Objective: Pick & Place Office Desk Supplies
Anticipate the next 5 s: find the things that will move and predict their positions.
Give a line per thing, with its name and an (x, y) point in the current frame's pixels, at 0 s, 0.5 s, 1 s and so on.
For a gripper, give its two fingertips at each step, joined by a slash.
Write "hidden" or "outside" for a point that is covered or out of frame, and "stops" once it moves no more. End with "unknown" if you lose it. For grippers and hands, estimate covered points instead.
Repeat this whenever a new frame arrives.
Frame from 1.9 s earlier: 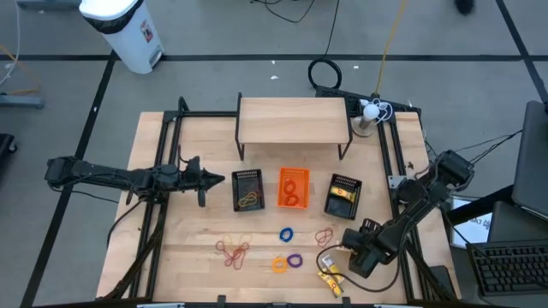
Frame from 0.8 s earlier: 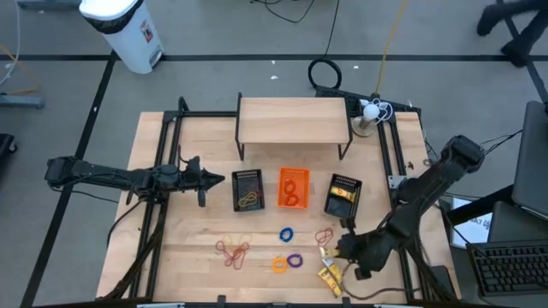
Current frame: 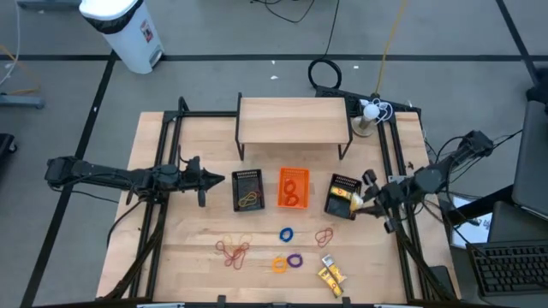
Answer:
yellow snack packet: (356, 202) (355, 192) (339, 192) (339, 197) (338, 202) stops
robot's right gripper: (356, 207)/(355, 204) (355, 198)/(354, 195) (341, 197)/(341, 194) (341, 195)/(342, 193) (341, 200)/(345, 189) (346, 180)/(347, 170) (352, 180)/(352, 179) (346, 181)/(346, 181) (345, 184)/(345, 184) (342, 183)/(342, 183) (339, 184)/(339, 184)

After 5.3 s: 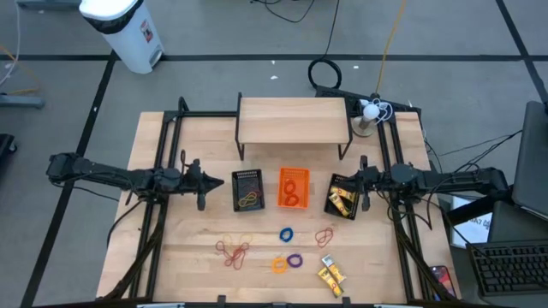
red rubber band: (230, 250) (230, 250) (230, 250) (230, 250) (230, 250) (230, 250) (222, 248) (215, 234) (211, 208) (203, 184) (209, 181)
robot's left gripper: (224, 182)/(224, 182) (225, 190)/(225, 190) (227, 230)/(227, 234) (218, 240)/(218, 249) (220, 237)/(220, 245) (219, 242)/(219, 243) (223, 240)/(223, 240) (220, 224)/(220, 224) (205, 193)/(205, 193) (204, 172)/(204, 172) (203, 168)/(203, 168)

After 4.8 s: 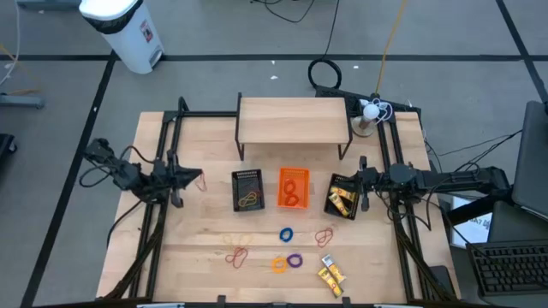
red rubber band: (200, 181) (221, 181) (246, 185) (247, 187) stops
robot's left gripper: (202, 171)/(202, 171) (215, 170)/(215, 170) (244, 173)/(244, 173) (241, 179)/(241, 179) (243, 183)/(245, 188) (233, 161)/(237, 174) (211, 165)/(211, 165) (215, 171)/(215, 171) (218, 176)/(218, 176) stops

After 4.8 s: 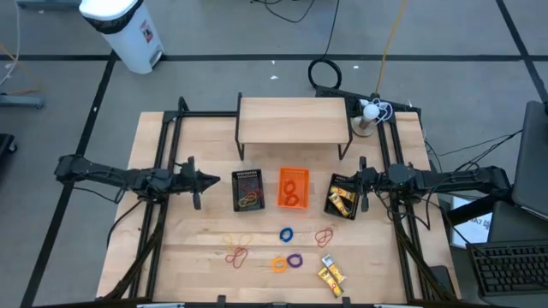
robot's right gripper: (338, 185)/(338, 184) (336, 185)/(336, 185) (314, 207)/(314, 207) (298, 236)/(297, 226) (299, 244)/(297, 233) (295, 259)/(294, 248) (289, 262)/(289, 251) (293, 268)/(294, 257) (295, 265)/(296, 254) (295, 262)/(295, 252) (294, 255)/(294, 254)

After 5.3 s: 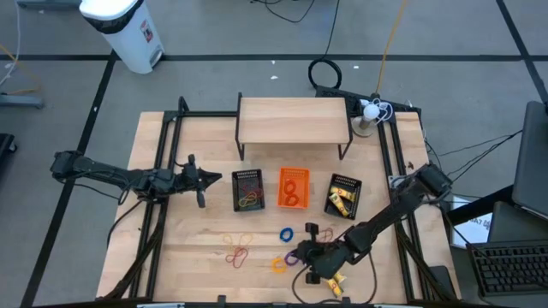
purple hair tie: (291, 258) (299, 240) (329, 201) (337, 194) (345, 187) (338, 191) (335, 192) (335, 192) (332, 192) (322, 191) (313, 190)
robot's right gripper: (290, 254)/(290, 254) (300, 233)/(300, 232) (332, 193)/(332, 192) (341, 183)/(341, 183) (345, 184)/(345, 183) (341, 185)/(341, 184) (337, 187)/(337, 187) (337, 188)/(337, 187) (337, 188)/(337, 187) (337, 186)/(337, 186) (321, 181)/(321, 180)

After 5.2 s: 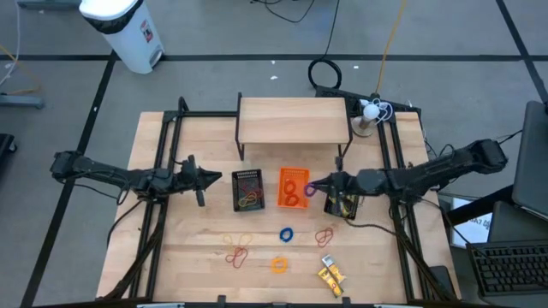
purple hair tie: (309, 190) (303, 190) (296, 190) (292, 190) stops
robot's right gripper: (310, 183)/(310, 182) (291, 184)/(291, 183) (290, 184)/(290, 184) (287, 185)/(290, 174) (312, 185)/(312, 180) (331, 176)/(331, 176) (342, 174)/(342, 174) (340, 176)/(340, 176) (337, 175)/(337, 175) stops

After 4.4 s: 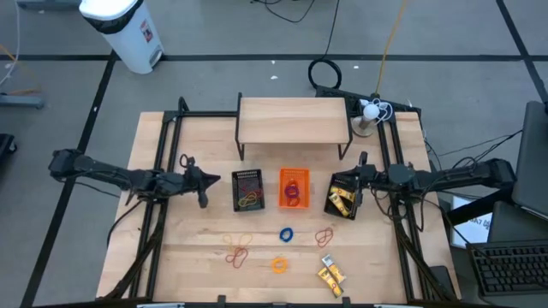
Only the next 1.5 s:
robot's right gripper: (335, 175)/(335, 175) (334, 175)/(335, 175) (332, 180)/(332, 180) (329, 222)/(329, 222)

